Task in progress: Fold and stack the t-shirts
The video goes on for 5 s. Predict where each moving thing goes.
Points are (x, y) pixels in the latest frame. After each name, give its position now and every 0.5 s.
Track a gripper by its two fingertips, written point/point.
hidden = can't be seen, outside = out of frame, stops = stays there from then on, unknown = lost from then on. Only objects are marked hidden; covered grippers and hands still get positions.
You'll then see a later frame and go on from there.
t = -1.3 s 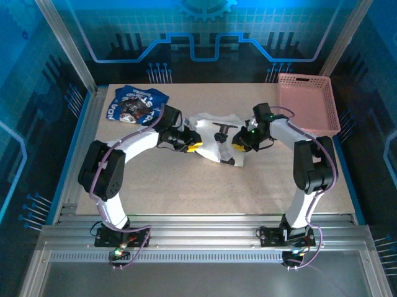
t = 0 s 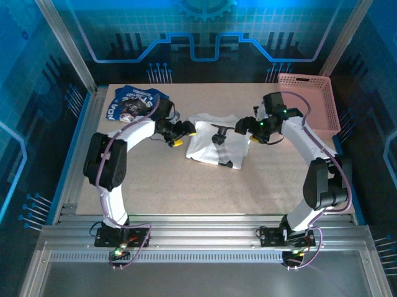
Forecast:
white t-shirt with black print: (218, 140) (221, 141) (223, 141) (219, 142) (204, 132) (185, 116) (167, 106) (151, 101) (150, 103) (148, 105) (146, 106)
robot's left gripper: (182, 142)/(194, 134) (194, 140)/(206, 134) (201, 143)/(207, 142) (198, 142)/(199, 142) (188, 119)/(189, 119) (173, 101)/(174, 102) (157, 92)/(158, 92) (142, 87)/(143, 87) (90, 96)/(111, 90) (106, 116)/(127, 107) (117, 153)/(137, 147)
robot's right gripper: (237, 132)/(250, 138) (239, 144)/(253, 151) (251, 141)/(264, 148) (250, 140)/(264, 148) (249, 140)/(263, 148) (247, 138)/(260, 146) (246, 137)/(260, 146) (242, 140)/(256, 148) (242, 144)/(257, 152) (265, 149)/(284, 158) (275, 156)/(297, 160)

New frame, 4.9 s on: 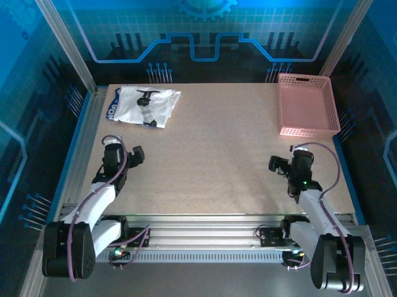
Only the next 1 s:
robot's left gripper: (116, 156)/(137, 149) (126, 143)/(146, 141) (126, 138)/(146, 136)
robot's right gripper: (275, 159)/(297, 164) (263, 145)/(284, 145) (262, 139)/(283, 139)

